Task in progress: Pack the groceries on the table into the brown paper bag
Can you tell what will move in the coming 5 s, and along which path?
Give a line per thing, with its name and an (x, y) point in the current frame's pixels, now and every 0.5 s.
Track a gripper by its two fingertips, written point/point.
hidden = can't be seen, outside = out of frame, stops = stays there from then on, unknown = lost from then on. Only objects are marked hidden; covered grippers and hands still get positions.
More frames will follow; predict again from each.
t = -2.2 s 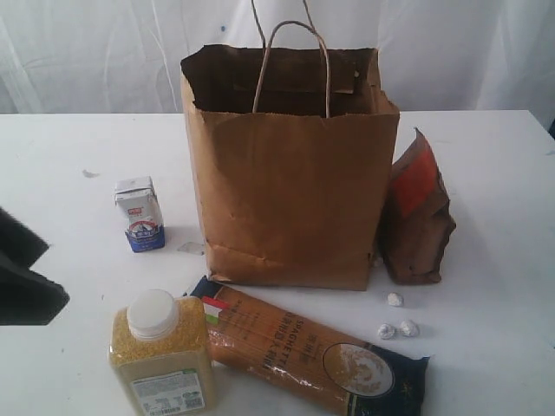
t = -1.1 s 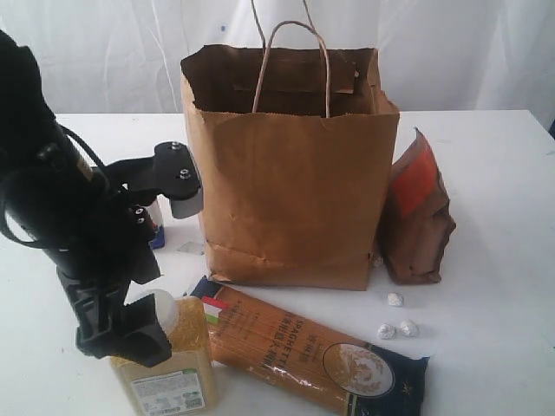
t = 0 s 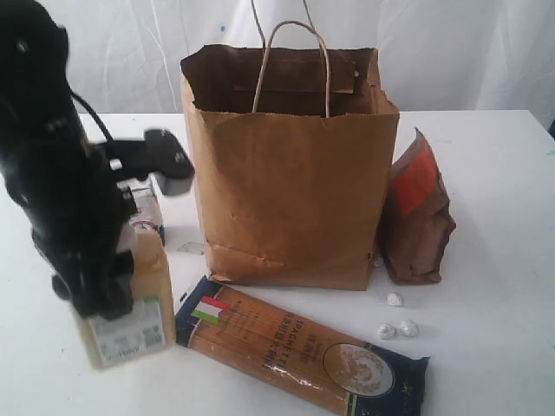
jar of yellow grains: (124, 296) (106, 39) (143, 4) (185, 15) (222, 29) (243, 59) (264, 89) (279, 112) (283, 119) (281, 107) (282, 90)
robot's left gripper: (114, 271)/(135, 319) outside/(107, 23) outside outside/(190, 1) outside/(235, 29) (233, 15)/(264, 55) (257, 72)/(276, 112) (274, 110)/(292, 146) (276, 111)/(293, 147) (256, 89)/(281, 123) (265, 68)/(294, 100)

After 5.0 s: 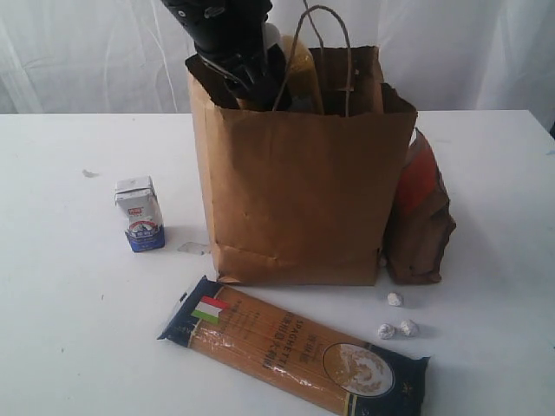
jar of yellow grains: (282, 90) (251, 121) hidden hidden hidden hidden (184, 221) stops
brown paper bag: (298, 164) (299, 164) (277, 172) (273, 172) (270, 176) (267, 183) stops
robot's left gripper: (265, 68)/(294, 100) (262, 81)/(296, 111) (254, 54)/(292, 86) (235, 50)/(273, 84) (234, 66)/(271, 99) (233, 93)/(269, 125) (239, 91)/(276, 122) (238, 102)/(275, 132) (241, 105)/(271, 128) (259, 116)/(262, 117) (263, 116)/(265, 118)

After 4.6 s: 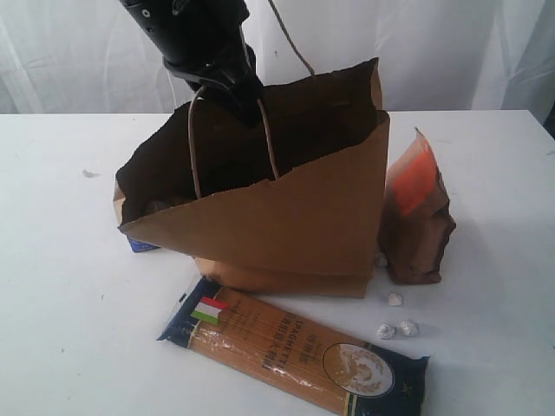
robot's left gripper: (261, 116)/(264, 118) (263, 116)/(265, 118) (264, 77)/(267, 79) (260, 66)/(263, 68) (232, 10)/(235, 12) outside outside outside outside outside outside

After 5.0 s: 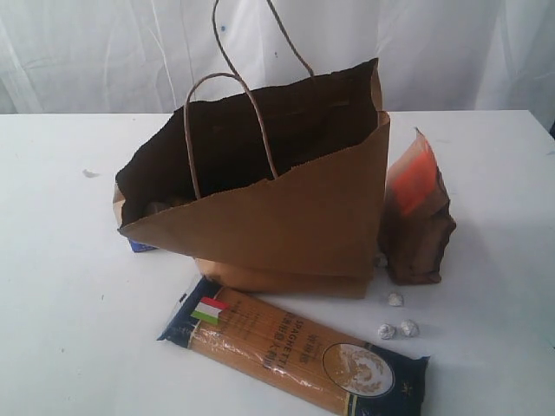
robot's right gripper: outside outside outside outside (416, 166)/(448, 110) (269, 200)/(286, 133) (250, 229)/(265, 174) (247, 179)/(247, 178) (256, 165)/(256, 165) (248, 176)/(268, 147) (245, 150)/(278, 104)

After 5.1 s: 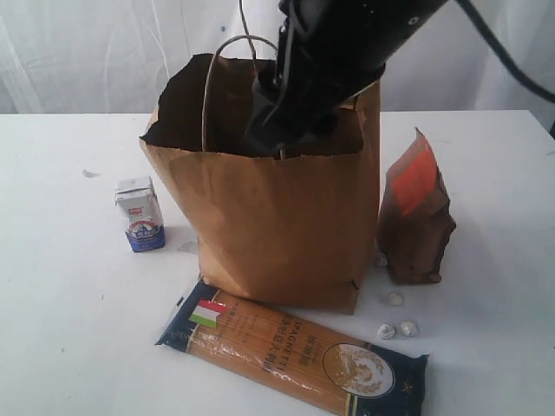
small white wrapped candy: (409, 328) (409, 328) (409, 328) hidden hidden hidden hidden hidden hidden (440, 114) hidden
robot's right gripper: (253, 145)/(286, 97) (369, 139)/(415, 82) (497, 284)/(535, 252) (424, 317)/(461, 304) (407, 331)/(440, 321) (404, 330)/(435, 323) (399, 334)/(423, 328) (401, 327)/(413, 324) (460, 322)/(471, 318) (444, 135)/(454, 130) (332, 57)/(341, 52)

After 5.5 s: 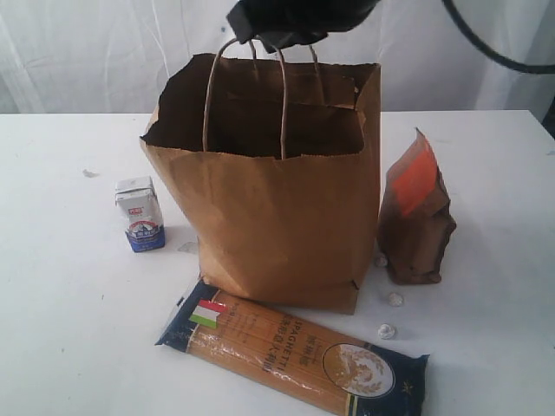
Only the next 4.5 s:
robot's right gripper: (266, 43)/(274, 39) (204, 96)/(241, 77) (248, 81)/(287, 56) (338, 7)/outside (523, 104)/outside (402, 307)/(450, 289) (369, 327)/(413, 322) (363, 332)/(402, 327) (370, 334)/(397, 330) (388, 343)/(400, 341)

